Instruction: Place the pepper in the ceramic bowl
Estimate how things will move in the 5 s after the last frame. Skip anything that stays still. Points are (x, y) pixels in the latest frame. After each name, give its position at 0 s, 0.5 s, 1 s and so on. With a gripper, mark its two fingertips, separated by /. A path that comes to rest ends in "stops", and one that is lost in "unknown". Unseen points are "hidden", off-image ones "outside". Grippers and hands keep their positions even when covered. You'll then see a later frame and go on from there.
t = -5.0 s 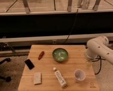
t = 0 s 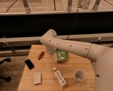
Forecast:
robot's right gripper: (55, 61)/(46, 53) (53, 61)/(44, 54) (52, 62)/(42, 55) (51, 63)/(41, 56) (49, 63)/(39, 57) (48, 63)/(38, 58) (48, 64)/(37, 60) (49, 65)/(38, 61) (48, 68)/(37, 64) (48, 70)/(37, 67) (47, 72)/(36, 69)

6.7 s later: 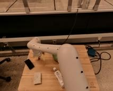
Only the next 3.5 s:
robot's right gripper: (43, 60)/(33, 58) (45, 57)/(36, 54) (46, 57)/(37, 54) (44, 57)/(39, 55) (41, 56)/(41, 56) stops

